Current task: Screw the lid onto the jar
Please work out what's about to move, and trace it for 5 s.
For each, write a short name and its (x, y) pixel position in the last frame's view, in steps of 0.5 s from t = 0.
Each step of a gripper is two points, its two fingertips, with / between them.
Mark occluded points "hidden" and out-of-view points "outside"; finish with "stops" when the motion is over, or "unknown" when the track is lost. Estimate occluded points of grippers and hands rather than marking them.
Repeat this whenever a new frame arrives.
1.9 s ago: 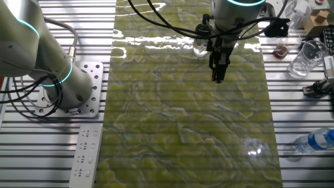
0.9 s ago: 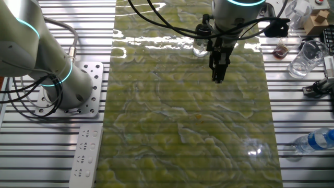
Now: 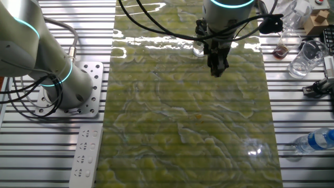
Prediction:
gripper: (211, 60)/(215, 75) (214, 67)/(214, 68) (213, 61)/(214, 62) (214, 52)/(216, 56) (218, 29)/(224, 47) (215, 14)/(222, 39) (213, 9)/(219, 33) (212, 8)/(218, 31) (211, 11)/(218, 30) (209, 13)/(221, 29) (206, 6)/(221, 27)

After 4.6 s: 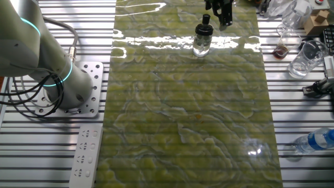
gripper: (208, 10)/(222, 30) (204, 4)/(218, 24) (202, 2)/(212, 22) (202, 3)/(210, 23) (202, 4)/(208, 25) (202, 5)/(207, 24) (201, 8)/(207, 26) (201, 11)/(206, 27) (201, 15)/(206, 28) (202, 20)/(205, 29) (202, 23)/(205, 30)

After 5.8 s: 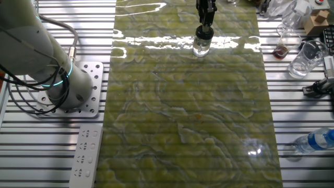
gripper: (203, 24)/(205, 31) (203, 24)/(205, 32) (206, 19)/(209, 31) (205, 17)/(210, 32) (206, 18)/(212, 33) (206, 19)/(212, 34) (206, 21)/(211, 36) (205, 24)/(211, 38) (204, 25)/(210, 40) stops

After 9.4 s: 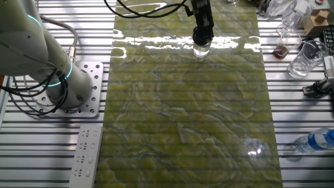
gripper: (204, 27)/(208, 39) (202, 24)/(209, 40) (201, 24)/(207, 41) (199, 25)/(205, 41) (197, 25)/(204, 41) (196, 26)/(203, 42) (197, 30)/(202, 42) (196, 28)/(203, 44) (198, 28)/(205, 44) stops

